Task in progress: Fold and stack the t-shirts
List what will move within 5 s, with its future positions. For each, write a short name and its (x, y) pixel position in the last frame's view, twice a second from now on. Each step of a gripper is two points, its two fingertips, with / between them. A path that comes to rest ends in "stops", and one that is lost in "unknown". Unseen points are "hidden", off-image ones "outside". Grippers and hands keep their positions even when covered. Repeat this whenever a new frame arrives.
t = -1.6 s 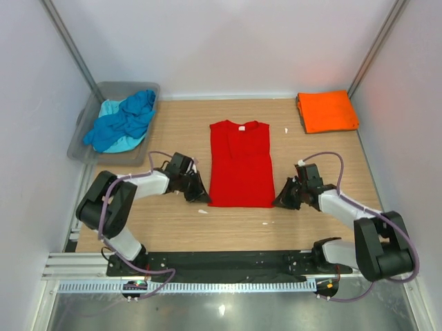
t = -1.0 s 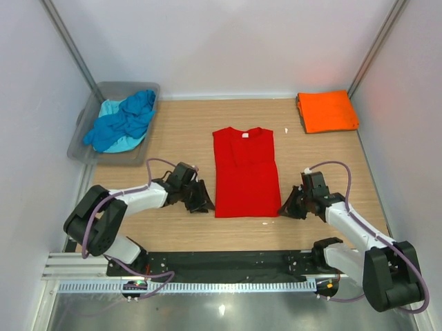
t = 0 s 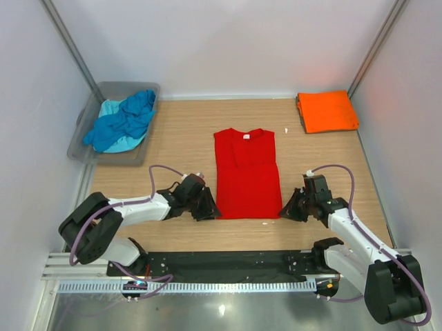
red t-shirt: (247, 175) (247, 174) (246, 173) (245, 159) (245, 145) (246, 142) (246, 141) (247, 141) (247, 141) (247, 143) (247, 147)
robot's left gripper: (214, 217)/(220, 215) (216, 217)/(216, 217) (215, 207)/(215, 207) (215, 167)/(215, 167) (219, 124)/(219, 124) (225, 118)/(226, 118) (216, 113)/(221, 110) (214, 135)/(219, 133) (216, 138)/(221, 136) (222, 142)/(222, 142) (220, 151)/(220, 151)
robot's right gripper: (280, 214)/(280, 214) (281, 215)/(281, 215) (283, 208)/(283, 208) (281, 176)/(281, 176) (277, 133)/(277, 133) (277, 128)/(277, 128) (276, 123)/(285, 129) (273, 139)/(283, 144) (269, 144)/(280, 150) (267, 147)/(276, 151) (271, 157)/(271, 157)

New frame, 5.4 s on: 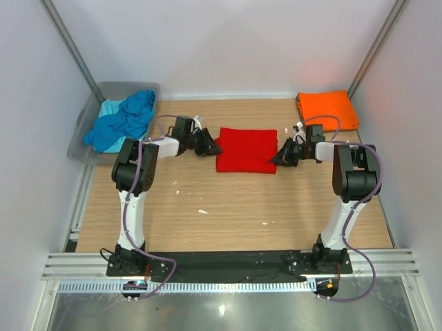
robot's left gripper: (220, 153)/(222, 152) (215, 131)/(221, 129) (219, 134)/(225, 132) (223, 132)/(223, 132) (220, 130)/(224, 128) (222, 132)/(226, 130) (225, 154)/(229, 152) (226, 152)/(231, 151) (228, 157)/(234, 156) (227, 157)/(232, 156) (225, 157)/(231, 155)
robot's right gripper: (271, 163)/(271, 163) (271, 163)/(271, 163) (271, 163)/(271, 163) (271, 164)/(271, 164) (274, 155)/(281, 160) (276, 143)/(283, 148) (277, 142)/(282, 146) (280, 157)/(284, 160) (276, 163)/(280, 167) (279, 171)/(279, 171) (284, 166)/(286, 168)

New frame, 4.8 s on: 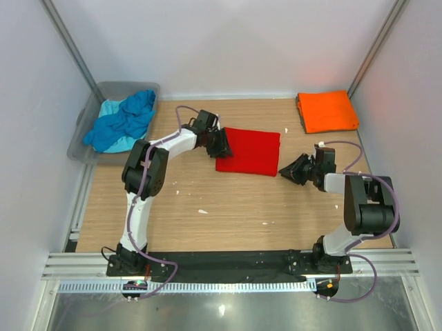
robot's left gripper: (226, 157)/(232, 155) (228, 150)/(235, 149) (219, 160)/(225, 158) (225, 150)/(232, 148) (218, 159)/(225, 157) (248, 157)/(254, 155) (244, 165)/(250, 163) (261, 167)/(266, 166) (259, 182)/(264, 181) (259, 171)/(265, 171) (221, 150)/(227, 148)
robot's right gripper: (280, 171)/(282, 174) (281, 147)/(281, 147) (276, 164)/(276, 164) (261, 156)/(261, 156) (262, 168)/(262, 168) (270, 144)/(271, 145) (271, 142)/(281, 147) (270, 144)/(281, 148) (268, 144)/(278, 148) (266, 143)/(276, 147) (265, 143)/(275, 148)

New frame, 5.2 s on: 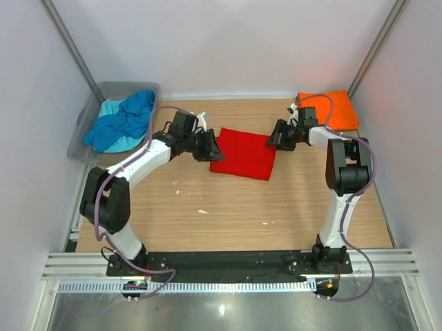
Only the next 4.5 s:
red t-shirt: (244, 154) (247, 153) (276, 138) (298, 125) (318, 111) (326, 109) stops
robot's left gripper: (219, 160)/(224, 158) (214, 160)/(220, 160) (213, 163)/(219, 162) (213, 164)/(219, 164) (214, 166)/(220, 166) (214, 169)/(220, 168) (214, 169)/(221, 168) (201, 135)/(209, 135) (185, 152)/(201, 153) (180, 154)/(196, 157)
robot's right gripper: (266, 146)/(275, 149) (275, 146)/(275, 146) (300, 122)/(300, 122) (319, 104)/(319, 104) (341, 81)/(341, 81) (349, 90)/(350, 90) (337, 87)/(359, 90) (278, 112)/(302, 116) (286, 145)/(308, 151) (283, 147)/(304, 155)

